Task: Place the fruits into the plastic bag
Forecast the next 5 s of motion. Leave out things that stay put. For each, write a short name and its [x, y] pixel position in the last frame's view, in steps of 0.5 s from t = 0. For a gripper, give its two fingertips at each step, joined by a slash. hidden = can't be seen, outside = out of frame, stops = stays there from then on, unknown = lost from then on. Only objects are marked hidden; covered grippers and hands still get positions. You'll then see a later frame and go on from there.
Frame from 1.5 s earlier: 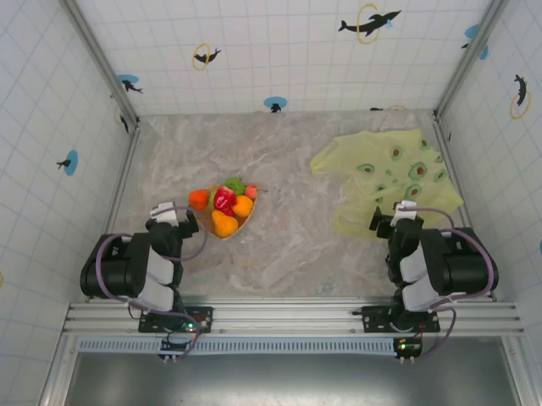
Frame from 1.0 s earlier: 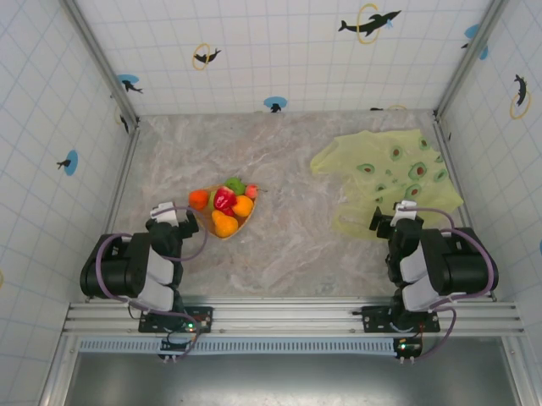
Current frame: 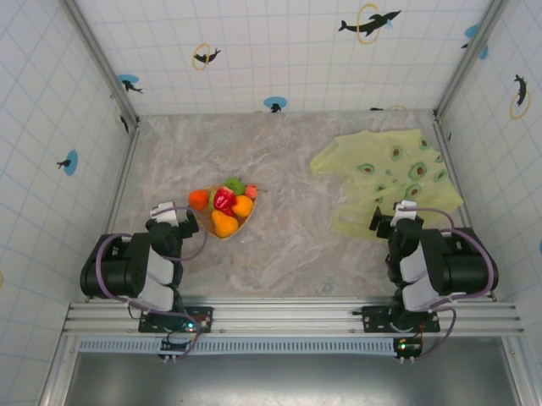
yellow-green plastic bag: [388, 180] [388, 180] [388, 180] [388, 180] [388, 180] [388, 180] [378, 189] [368, 197] [357, 206] [355, 206] [352, 206]
robot's left gripper: [160, 213]/[188, 207] [160, 213]/[188, 207] [137, 214]/[164, 199] [150, 200]/[170, 181] [214, 166]/[236, 158] [226, 166]/[249, 161] [226, 177]/[249, 172] [230, 176]/[254, 173] [282, 180]/[306, 200] [282, 180]/[303, 199] [298, 190]/[298, 190]
robot's right gripper: [378, 207]/[408, 212] [379, 206]/[409, 211] [397, 191]/[428, 203] [365, 198]/[396, 202] [349, 180]/[377, 177] [356, 189]/[381, 185] [371, 191]/[375, 190] [370, 180]/[370, 180] [342, 183]/[342, 183] [335, 189]/[335, 189] [337, 187]/[337, 187]

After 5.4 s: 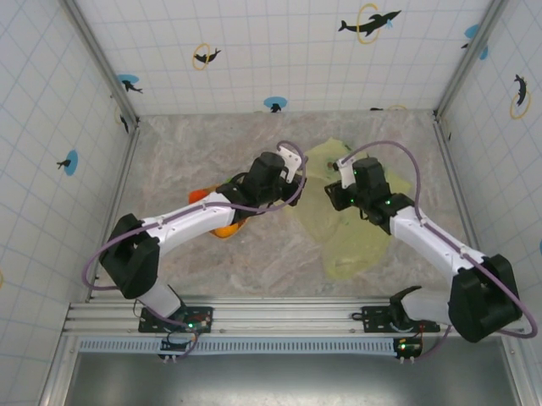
yellow-green plastic bag: [349, 206] [349, 209] [347, 198] [344, 195] [341, 194] [338, 191] [334, 185] [329, 181] [324, 186] [320, 195] [316, 202]
robot's left gripper: [305, 181]/[305, 181] [305, 180]/[305, 180] [302, 178]/[302, 178] [299, 172]/[299, 172] [294, 167]/[294, 167] [293, 169]/[293, 169] [287, 167]/[287, 167] [291, 170]/[291, 170] [276, 164]/[277, 164] [249, 155]/[274, 160] [214, 187]/[240, 185]
robot's right gripper: [325, 189]/[337, 184] [330, 210]/[359, 199] [361, 188]/[368, 187] [367, 165]/[367, 165] [337, 184]/[351, 176] [335, 193]/[354, 181] [342, 179]/[343, 178] [334, 175]/[343, 171] [329, 168]/[329, 168] [320, 186]/[320, 186] [320, 183]/[320, 183]

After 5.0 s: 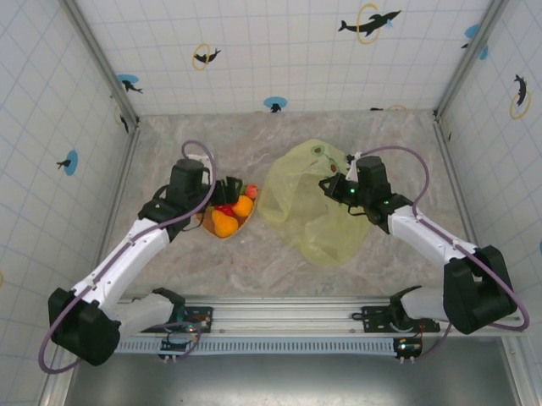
yellow pear: [224, 224] [224, 224] [224, 224] [224, 222] [252, 226] [284, 226] [296, 211] [304, 208] [311, 211] [316, 213] [318, 211]
robot's left gripper: [216, 184]/[241, 183] [204, 223]/[231, 216] [214, 231]/[237, 224] [217, 229]/[234, 224] [247, 226]/[263, 229] [278, 234]/[294, 241] [296, 208]/[312, 213] [300, 208]/[319, 212] [297, 206]/[320, 212] [274, 235]/[292, 243] [270, 241]/[286, 243]

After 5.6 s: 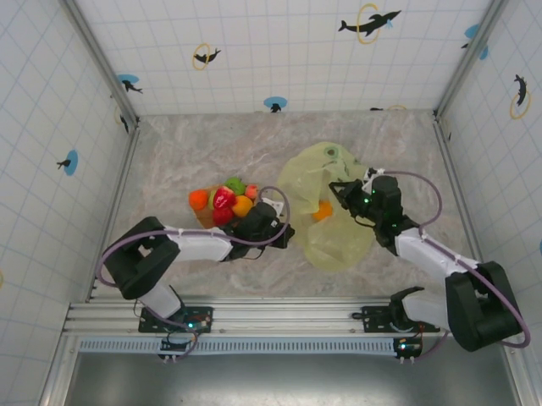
yellow-green plastic bag: [328, 205] [323, 204] [317, 204] [314, 204] [312, 203] [312, 203] [312, 203] [311, 203] [311, 203] [311, 202] [313, 199]
yellow pear: [320, 210] [331, 210] [344, 211] [347, 210] [344, 208] stops
elongated red apple: [224, 198] hidden hidden hidden hidden hidden hidden [232, 209] [274, 227] [290, 204] hidden
robot's left gripper: [293, 232]/[293, 232] [290, 213]/[290, 213] [271, 217]/[271, 217] [242, 207]/[260, 208] [212, 193]/[239, 195] [212, 195]/[236, 199] [214, 196]/[232, 198] [227, 205]/[244, 207] [272, 225]/[286, 230] [295, 207]/[310, 208] [309, 193]/[326, 190]
robot's right gripper: [331, 184]/[331, 184] [347, 164]/[347, 164] [343, 173]/[343, 173] [329, 180]/[329, 180] [327, 175]/[327, 175] [327, 176]/[327, 176] [326, 176]/[326, 176] [326, 176]/[326, 176] [320, 177]/[320, 177] stops

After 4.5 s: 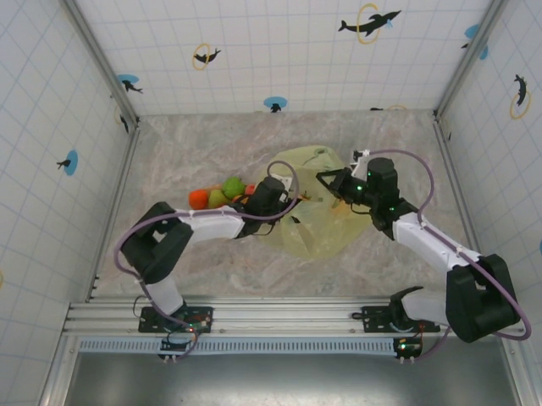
elongated red apple: [290, 204] hidden hidden hidden [325, 195] stops
dark orange tangerine: [198, 200] hidden [198, 200] hidden hidden [198, 200] [199, 200] [200, 201] [199, 197] [200, 184] [272, 222]
robot's left gripper: [295, 206]/[310, 208] [309, 193]/[326, 190] [301, 195]/[319, 194] [267, 207]/[285, 212] [188, 184]/[213, 179] [180, 198]/[205, 192] [185, 201]/[207, 195] [188, 202]/[207, 197] [190, 201]/[205, 197] [195, 186]/[210, 182] [266, 220]/[280, 223]
robot's right gripper: [317, 175]/[317, 175] [317, 177]/[317, 177] [327, 180]/[327, 180] [328, 185]/[328, 185] [328, 185]/[328, 185] stops

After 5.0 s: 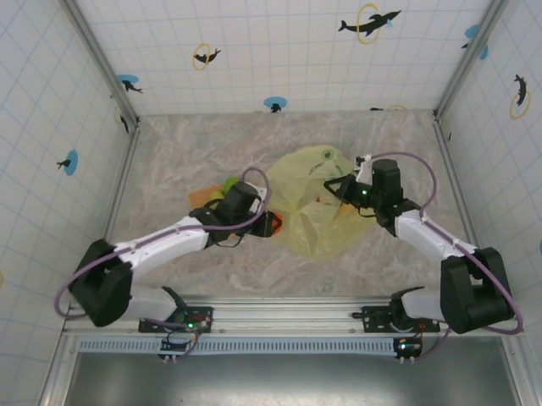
dark orange tangerine: [272, 222] [293, 217] [306, 193] [315, 180] stops
round red apple: hidden hidden hidden hidden hidden [223, 216] hidden hidden hidden hidden [225, 202]
robot's left gripper: [266, 220]/[279, 223] [293, 213]/[306, 216] [300, 191]/[315, 190] [303, 186]/[320, 184] [297, 194]/[315, 195] [264, 201]/[283, 207] [218, 204]/[244, 207] [210, 212]/[236, 215] [210, 217]/[232, 219] [212, 217]/[230, 218] [210, 207]/[227, 207]

